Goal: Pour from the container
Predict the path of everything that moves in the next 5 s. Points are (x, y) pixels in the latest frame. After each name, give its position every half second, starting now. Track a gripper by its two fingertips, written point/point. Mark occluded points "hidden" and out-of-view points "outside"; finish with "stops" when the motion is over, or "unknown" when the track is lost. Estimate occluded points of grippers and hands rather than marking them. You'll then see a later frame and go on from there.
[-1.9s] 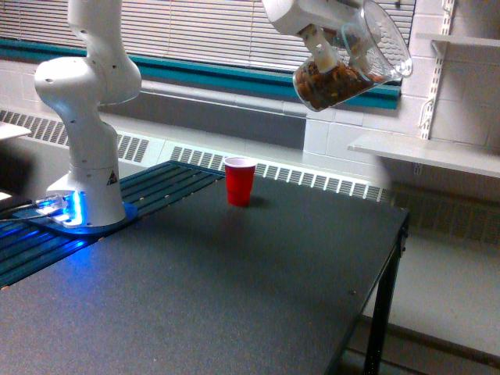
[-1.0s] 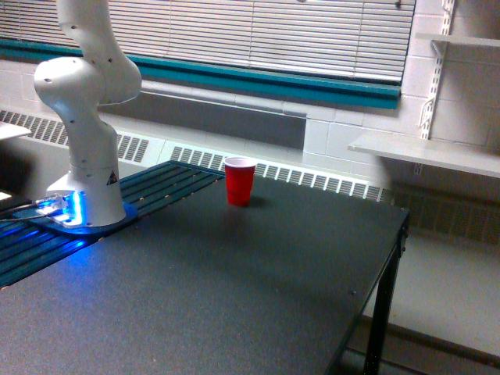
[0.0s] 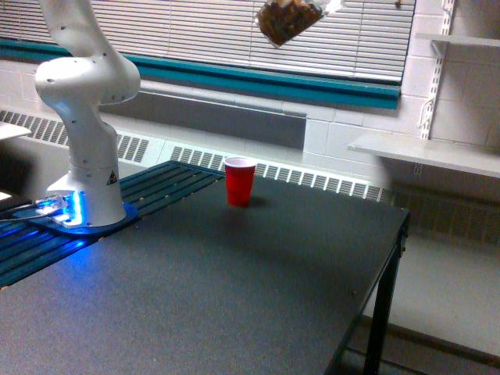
clear plastic cup: (298, 7) (281, 27) (265, 45) (258, 52) (248, 56) (238, 66) (233, 73) (230, 79) (227, 82) (224, 88) (222, 96)
brown snack pieces: (287, 20) (269, 41) (254, 58) (248, 65) (239, 68) (228, 76) (223, 83) (220, 88) (217, 90) (215, 96) (213, 102)
gripper: (298, 16)/(300, 18) (281, 33)/(282, 34) (265, 57)/(266, 57) (259, 61)/(259, 61) (248, 63)/(249, 63) (238, 72)/(238, 72) (233, 79)/(234, 79) (231, 85)/(231, 85) (227, 87)/(228, 87) (225, 94)/(226, 93) (223, 101)/(223, 100)

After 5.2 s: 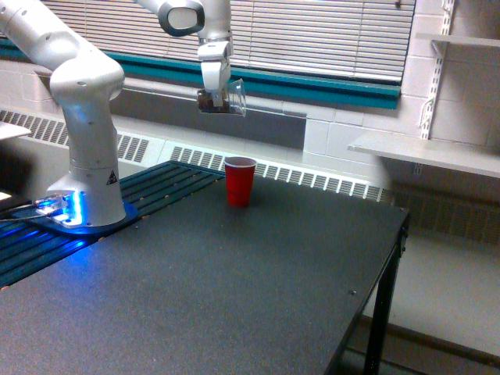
clear plastic cup: (221, 98) (220, 102) (217, 106) (216, 110) (213, 115) (212, 119) (211, 121) (210, 123) (211, 124) stops
brown snack pieces: (212, 105) (210, 108) (211, 113) (213, 119) (213, 124) (214, 129) (212, 130) (212, 133) (213, 135) (215, 135) (221, 137)
gripper: (222, 103)/(222, 102) (220, 106)/(221, 105) (218, 111)/(218, 110) (216, 115)/(217, 114) (213, 118)/(214, 117) (212, 122)/(212, 121) (211, 124)/(211, 123) stops

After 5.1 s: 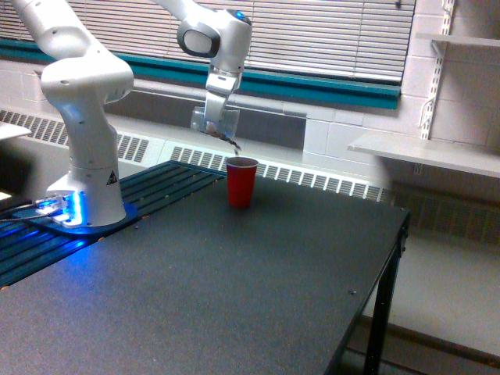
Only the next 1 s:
brown snack pieces: (223, 138) (231, 142) (236, 141)

